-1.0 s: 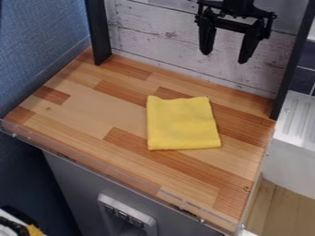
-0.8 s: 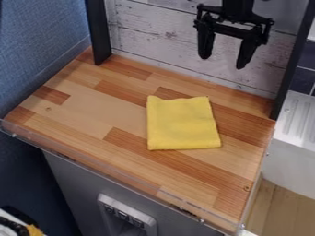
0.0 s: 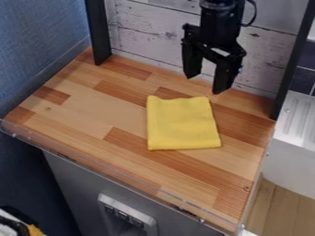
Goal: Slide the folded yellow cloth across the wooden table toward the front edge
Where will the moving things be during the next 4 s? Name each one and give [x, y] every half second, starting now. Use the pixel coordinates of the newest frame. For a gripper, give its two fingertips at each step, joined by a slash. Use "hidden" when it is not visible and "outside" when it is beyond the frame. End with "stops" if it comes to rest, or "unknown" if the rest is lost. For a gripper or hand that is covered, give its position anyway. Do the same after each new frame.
folded yellow cloth: [182, 124] [182, 124] [182, 124] [182, 124] [182, 124] [182, 128] [187, 139] [195, 151] [196, 151]
black robot gripper: [191, 77]/[219, 93] [189, 82]/[209, 96] [192, 97]/[196, 100] [191, 113]/[195, 115] [189, 123]/[193, 126] [189, 133]/[193, 136] [194, 144]/[199, 147] [197, 144]/[207, 148] [178, 117]/[202, 126]

